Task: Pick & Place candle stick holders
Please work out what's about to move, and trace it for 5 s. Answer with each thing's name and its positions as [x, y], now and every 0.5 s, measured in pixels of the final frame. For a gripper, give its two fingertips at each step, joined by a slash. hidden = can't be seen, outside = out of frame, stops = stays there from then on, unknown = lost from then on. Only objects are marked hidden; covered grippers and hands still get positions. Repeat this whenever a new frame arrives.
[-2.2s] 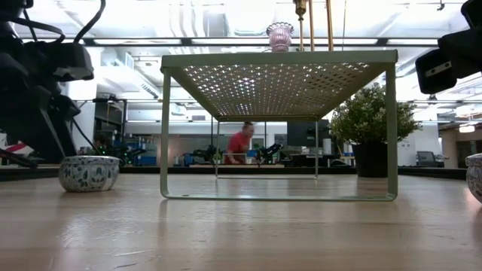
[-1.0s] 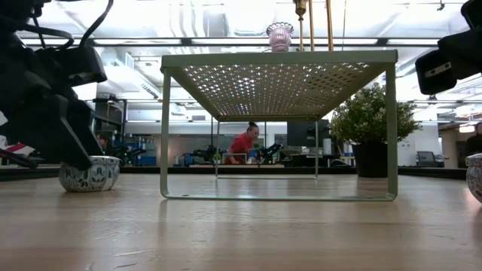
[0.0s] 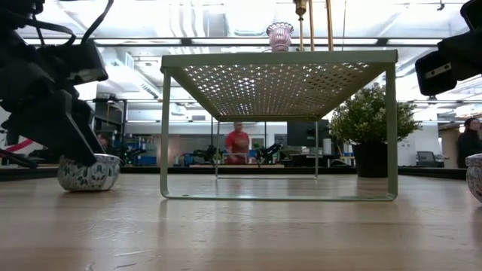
blue and white patterned candle tin: [89, 172] [88, 174] [88, 174] [106, 141] [119, 117] hidden hidden hidden hidden hidden hidden
robot's left gripper: [98, 149]/[85, 147] [97, 157]/[84, 154] [98, 155]/[85, 155] [117, 134]/[106, 129] [146, 72]/[144, 55] [184, 45]/[194, 30] [219, 68]/[232, 57] [227, 88]/[241, 82] [228, 92]/[244, 86] [227, 83]/[244, 76] [222, 64]/[235, 53]

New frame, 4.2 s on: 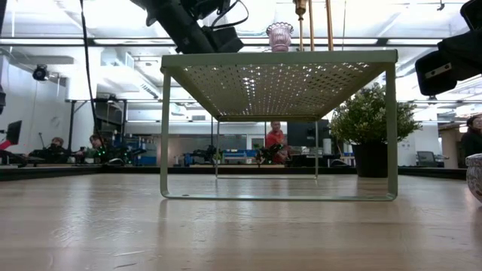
robot's left gripper: [226, 91]/[243, 85] [225, 73]/[241, 64] [226, 47]/[234, 34] outside outside outside [102, 18]/[101, 17] [93, 28]/[92, 27] stops
robot's right gripper: [444, 45]/[443, 45] [444, 45]/[443, 45] [444, 42]/[444, 42] [444, 42]/[444, 42] [439, 44]/[439, 44] [443, 12]/[442, 12] [423, 17]/[423, 17] outside outside outside outside

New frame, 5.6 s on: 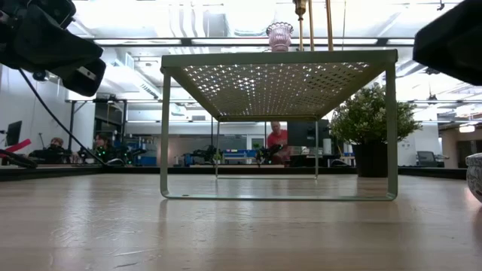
pink and grey patterned candle tin: hidden hidden hidden hidden [440, 45] [338, 24] [323, 58] [343, 99] [356, 184] [359, 203] [359, 203]
robot's left gripper: [94, 26]/[93, 25] [94, 27]/[93, 25] [94, 27]/[93, 26] [95, 28]/[93, 27] [95, 29]/[93, 27] [95, 28]/[93, 27] [95, 29]/[93, 27] [94, 33]/[93, 32] [93, 35]/[92, 33] [95, 35]/[93, 33] outside
robot's right gripper: outside outside outside outside outside/[393, 85] outside/[295, 64] [347, 17]/[272, 87] [387, 62]/[285, 123] [435, 88]/[298, 151] outside/[305, 105] outside/[366, 5]

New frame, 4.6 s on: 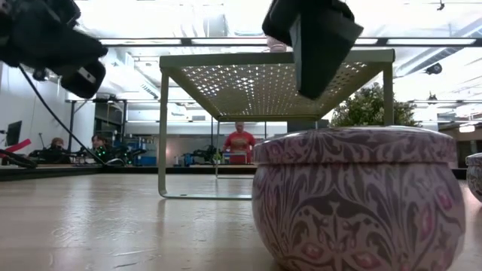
pink and grey patterned candle tin: [359, 203] [359, 203] [359, 203] [359, 203] [359, 203] [359, 203] [359, 203] [360, 203] [363, 203] [371, 202] [376, 193]
robot's left gripper: [99, 26]/[94, 21] outside outside outside outside [353, 11]/outside [363, 87]/[335, 34] [384, 102]/[364, 73] [382, 125]/[362, 107] [388, 149]/[377, 148] [388, 148]/[386, 140]
robot's right gripper: outside/[314, 93] outside outside outside outside outside [436, 22]/[436, 22] [428, 27]/[428, 27] [428, 28]/[427, 28] [423, 33]/[423, 34] [424, 39]/[423, 39]

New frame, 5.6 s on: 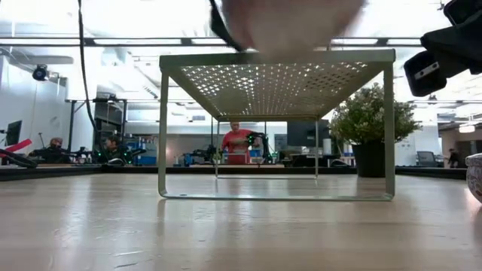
pink and grey patterned candle tin: [292, 2] hidden [219, 47] hidden hidden hidden hidden hidden hidden hidden hidden
robot's left gripper: outside outside [223, 40]/[218, 27] [226, 70]/[230, 62] [230, 72]/[235, 65] [231, 78]/[236, 72] [229, 78]/[236, 70] [222, 44]/[224, 18] [175, 18]/outside [87, 72]/[26, 4] [82, 40]/[81, 38]
robot's right gripper: [424, 39]/[424, 39] [424, 39]/[423, 39] [424, 38]/[424, 38] [424, 38]/[424, 38] [423, 39]/[423, 39] [424, 39]/[423, 39] [424, 39]/[423, 39] [431, 27]/[431, 27] outside outside outside

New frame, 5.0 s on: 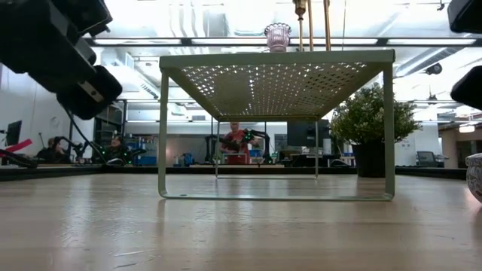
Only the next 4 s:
white candle tin with purple floral pattern: [480, 179] [480, 179] [480, 179] [480, 180] [478, 183] [467, 191] [421, 201] [333, 198] [244, 195]
robot's left gripper: [82, 40]/[81, 38] [107, 0]/outside outside outside [106, 1]/[105, 0] [106, 2]/[105, 1] [106, 2]/[105, 1] [105, 6]/[104, 4] [105, 7]/[104, 5]
robot's right gripper: outside outside outside outside outside outside outside/[421, 235] [407, 233]/[346, 212] [299, 174]/[273, 174]

